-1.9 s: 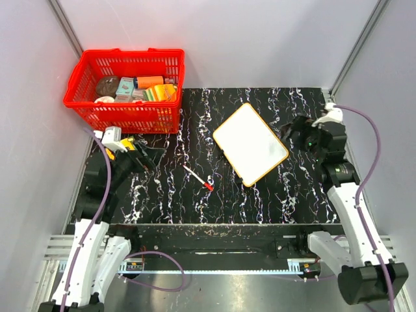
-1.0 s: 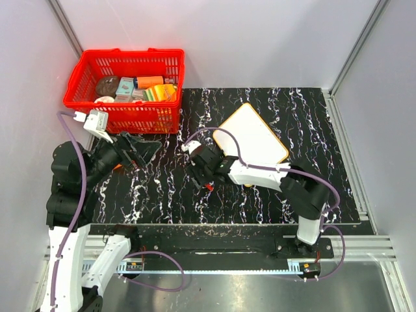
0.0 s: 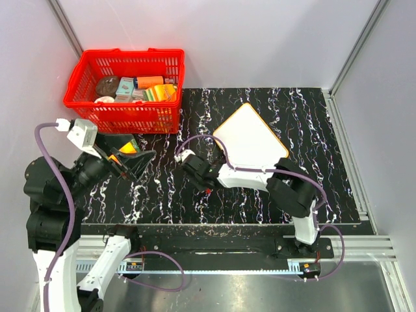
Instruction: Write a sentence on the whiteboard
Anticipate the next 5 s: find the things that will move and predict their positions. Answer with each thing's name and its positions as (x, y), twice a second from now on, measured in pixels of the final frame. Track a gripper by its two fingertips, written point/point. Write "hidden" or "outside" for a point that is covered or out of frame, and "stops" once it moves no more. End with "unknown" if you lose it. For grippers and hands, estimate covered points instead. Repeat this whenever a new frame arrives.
white marker with red cap: (197, 179) (203, 149) (212, 155) (216, 158) (220, 160) (219, 159) (215, 155) (217, 154) (220, 152) (226, 148) (228, 146)
robot's left gripper: (133, 134)/(154, 148) (135, 137)/(157, 147) (177, 141)/(196, 161) (207, 145)/(212, 172) (212, 165)/(212, 166) (209, 164)/(210, 165) (212, 166)/(212, 168) (225, 158)/(225, 159) (227, 160)/(227, 161) (219, 162)/(224, 177) (220, 172)/(220, 173)
robot's right gripper: (202, 183)/(202, 183) (208, 156)/(208, 156) (219, 162)/(219, 162) (222, 169)/(222, 169) (223, 168)/(223, 168) (231, 142)/(242, 144) (246, 143)/(257, 137) (222, 159)/(224, 147) (220, 146)/(220, 144) (225, 145)/(225, 145) (225, 146)/(228, 140)

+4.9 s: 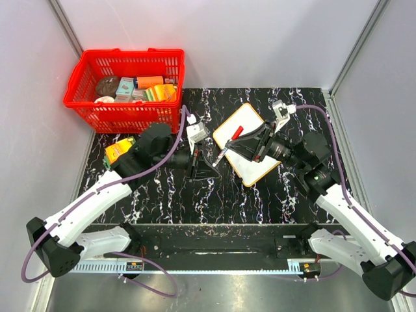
yellow-framed whiteboard: (250, 144) (250, 144) (250, 144) (250, 144) (250, 144) (250, 144) (250, 144) (250, 144) (250, 144) (252, 141) (255, 136)
white marker with red cap: (228, 146) (229, 144) (230, 143) (231, 144) (230, 148) (229, 151) (245, 146) (269, 144) (279, 148) (282, 150) (286, 152)
robot's left gripper: (220, 173)/(220, 173) (220, 171)/(220, 171) (222, 171)/(222, 172) (222, 172)/(222, 173) (220, 176)/(220, 177) (220, 179)/(220, 179) (211, 162)/(218, 179) (219, 183)/(219, 183) (233, 187)/(233, 187) (246, 181)/(246, 181) (265, 170)/(265, 170)
robot's right gripper: (226, 144)/(228, 141) (219, 154)/(221, 146) (217, 157)/(218, 154) (218, 155)/(218, 155) (220, 162)/(221, 155) (218, 159)/(218, 159) (228, 155)/(228, 155) (263, 146)/(263, 146) (271, 150)/(271, 150) (272, 151)/(273, 151) (278, 152)/(279, 152)

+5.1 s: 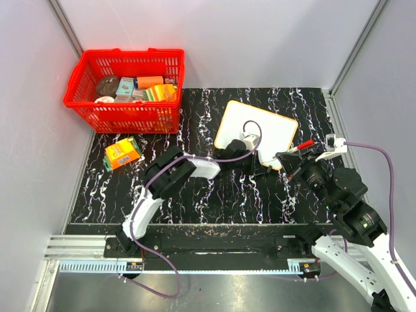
yellow-framed whiteboard: (256, 135) (256, 135) (256, 135) (256, 135) (254, 134) (244, 135) (242, 141) (241, 147) stops
white marker with red cap: (288, 152) (287, 151) (289, 151) (289, 151) (290, 153) (291, 153) (293, 155) (294, 156) (294, 158) (287, 159) (284, 158)
robot's left gripper: (264, 170)/(264, 171) (230, 165)/(243, 170) (224, 163)/(238, 167) (227, 159)/(237, 162) (233, 157)/(235, 157) (231, 160)/(233, 161) (228, 172)/(230, 173) (227, 187)/(243, 190) (211, 200)/(228, 206) (188, 170)/(202, 169) (194, 157)/(204, 156)
robot's right gripper: (279, 153)/(279, 153) (278, 153)/(279, 153) (279, 153)/(280, 153) (280, 153)/(280, 153) (280, 154)/(281, 154) (281, 155)/(281, 155) (282, 156)/(283, 156) (283, 158)/(284, 158) (284, 159)/(285, 159) (279, 160)/(279, 160) (275, 160)/(275, 160)

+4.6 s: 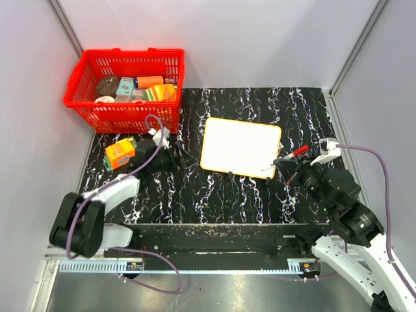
yellow-framed whiteboard: (240, 148) (240, 148) (240, 148) (241, 148) (243, 148) (245, 146) (248, 144) (251, 145) (254, 145) stops
robot's left gripper: (185, 163)/(197, 161) (196, 156)/(205, 155) (200, 151)/(208, 150) (209, 157)/(214, 156) (214, 163)/(217, 163) (223, 162)/(223, 162) (224, 162)/(224, 162) (229, 161)/(229, 161) (229, 164)/(231, 164) (219, 164)/(228, 167) (192, 149)/(208, 155)

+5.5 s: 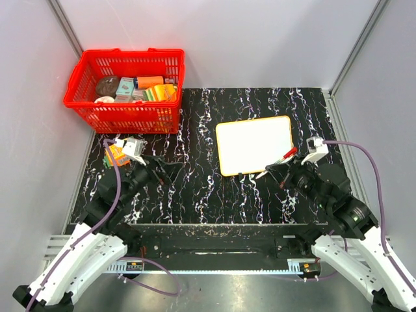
white marker with red cap: (277, 163) (272, 162) (267, 154) (258, 145) (262, 137) (267, 133) (263, 136) (256, 140) (247, 136) (242, 134) (239, 132)
robot's left gripper: (164, 157)/(182, 162) (166, 163)/(185, 165) (175, 144)/(193, 146) (203, 143)/(213, 145) (218, 139)/(226, 142) (226, 144)/(228, 145) (226, 147)/(226, 147) (222, 148)/(222, 148) stops
robot's right gripper: (268, 166)/(269, 166) (264, 168)/(264, 168) (259, 154)/(260, 154) (252, 148)/(252, 148) (262, 135)/(262, 135) (260, 136)/(260, 136) (261, 137)/(262, 137) (253, 143)/(253, 143) (242, 137)/(243, 137) (241, 135)/(241, 135) (237, 127)/(238, 127)

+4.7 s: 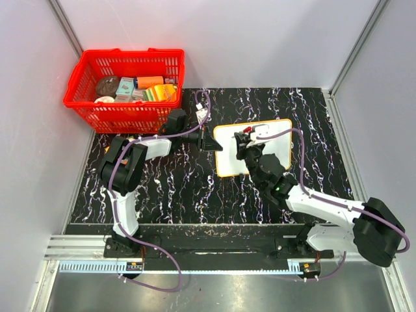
white marker with red cap: (241, 133) (238, 132) (236, 131) (236, 128) (234, 127) (234, 127) (235, 131) (239, 130) stops

